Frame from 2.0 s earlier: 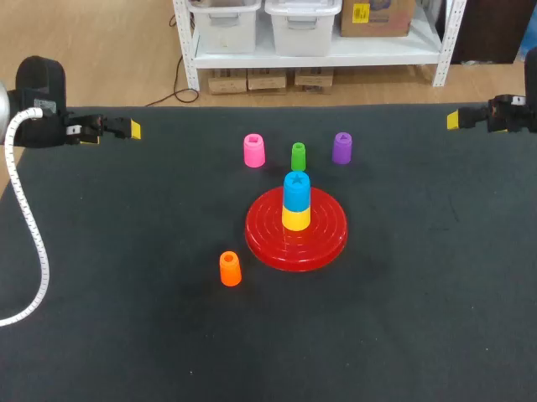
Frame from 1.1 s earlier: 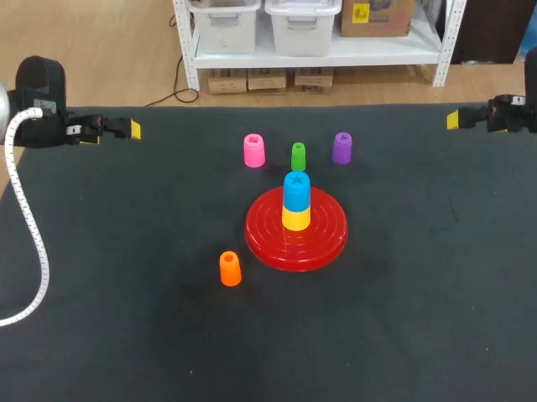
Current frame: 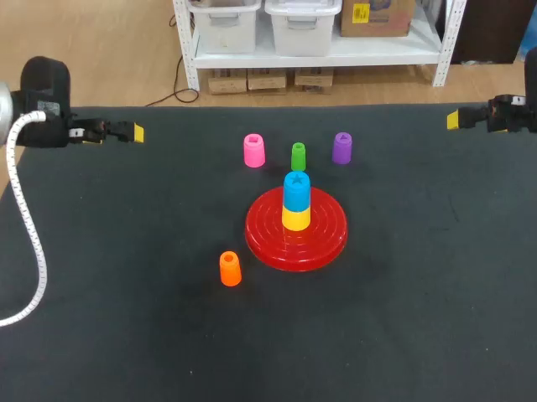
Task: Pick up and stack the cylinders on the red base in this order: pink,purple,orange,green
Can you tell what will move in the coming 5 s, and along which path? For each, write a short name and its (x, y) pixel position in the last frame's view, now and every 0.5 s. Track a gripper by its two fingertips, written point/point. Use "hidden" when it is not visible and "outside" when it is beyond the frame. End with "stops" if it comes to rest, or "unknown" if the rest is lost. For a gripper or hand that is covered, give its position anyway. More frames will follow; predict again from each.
robot's left gripper: (101, 137)/(140, 136) (146, 119)/(179, 141) (148, 114)/(176, 139) (107, 114)/(137, 140) stops
robot's right gripper: (451, 124)/(488, 127) (451, 124)/(488, 127) (451, 124)/(488, 127) (451, 124)/(488, 127) (451, 124)/(488, 127) (449, 124)/(487, 126) (357, 89)/(395, 72) (292, 125)/(318, 95) (268, 119)/(296, 91) (263, 122)/(291, 95) (250, 143)/(274, 116)

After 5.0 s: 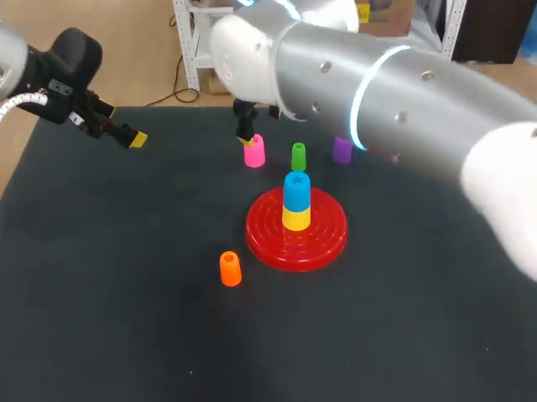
pink cylinder: (254, 151) (254, 151) (254, 151) (254, 151) (255, 149) (258, 124) (268, 111) (282, 129) (294, 153) (292, 162) (294, 159)
robot's right gripper: (250, 143)/(274, 116) (245, 151)/(269, 123) (244, 150)/(264, 127) (244, 151)/(261, 130) (247, 151)/(259, 135) (252, 127)/(261, 114) (262, 101)/(268, 85) (278, 129)/(282, 113) (286, 155)/(290, 138) (287, 163)/(292, 146) (291, 157)/(296, 140)

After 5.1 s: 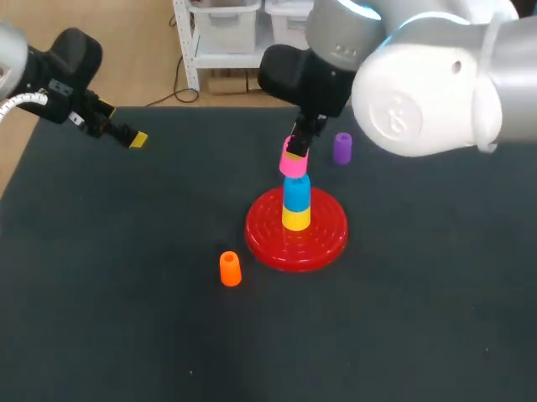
pink cylinder: (294, 157) (296, 165) (297, 170) stops
robot's right gripper: (293, 156)/(297, 139) (294, 163)/(297, 146) (294, 169)/(297, 152) (296, 175)/(299, 159) (293, 173)/(298, 154) (283, 142)/(295, 101) (302, 122)/(332, 90) (320, 143)/(357, 124) (331, 154)/(371, 139) (328, 146)/(367, 132) (337, 145)/(357, 138)

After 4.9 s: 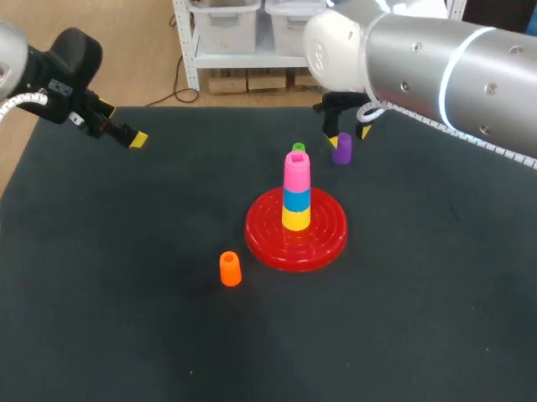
purple cylinder: (342, 148) (342, 148) (336, 130) (296, 89) (294, 97) (300, 121) (300, 121) (302, 138) (304, 142) (302, 147) (298, 146)
robot's right gripper: (336, 145)/(360, 137) (337, 144)/(354, 138) (332, 123)/(345, 118) (293, 83)/(303, 73) (294, 90)/(299, 79) (299, 111)/(303, 98) (300, 112)/(305, 98) (305, 136)/(309, 122) (306, 137)/(308, 123) (303, 143)/(304, 130) (298, 142)/(299, 128)

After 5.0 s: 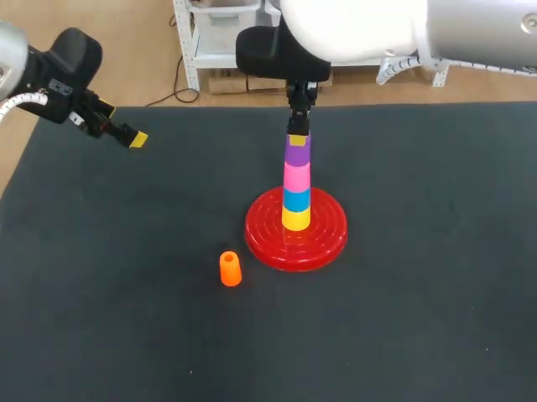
orange cylinder: (230, 269) (230, 269) (230, 269) (230, 269) (230, 269) (230, 269) (230, 269) (230, 269) (230, 269) (233, 272) (237, 256)
robot's right gripper: (298, 142)/(299, 128) (296, 147)/(297, 134) (296, 150)/(298, 137) (293, 142)/(295, 113) (263, 172)/(244, 125) (251, 241)/(227, 196) (252, 250)/(231, 206) (253, 269)/(231, 226) (240, 283)/(222, 245) (236, 278)/(229, 262) (238, 258)/(234, 245)

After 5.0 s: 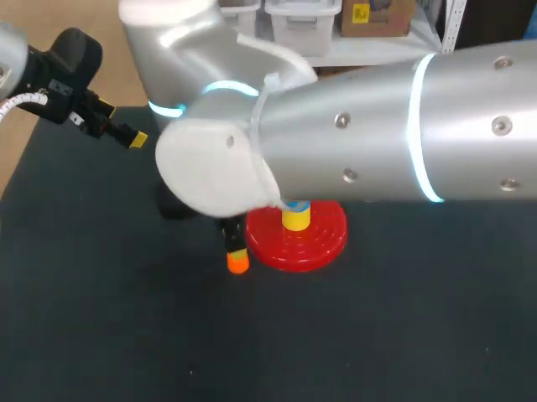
orange cylinder: (237, 256) (248, 172) (291, 131) (296, 121) (294, 121) (294, 126) stops
robot's right gripper: (238, 258)/(234, 245) (248, 170)/(246, 157) (293, 123)/(293, 111) (298, 110)/(299, 99) (295, 113)/(295, 102) (295, 117)/(296, 107) (293, 119)/(294, 107) (301, 92)/(311, 55) (328, 128)/(349, 105) (299, 147)/(317, 122) (289, 153)/(307, 128)

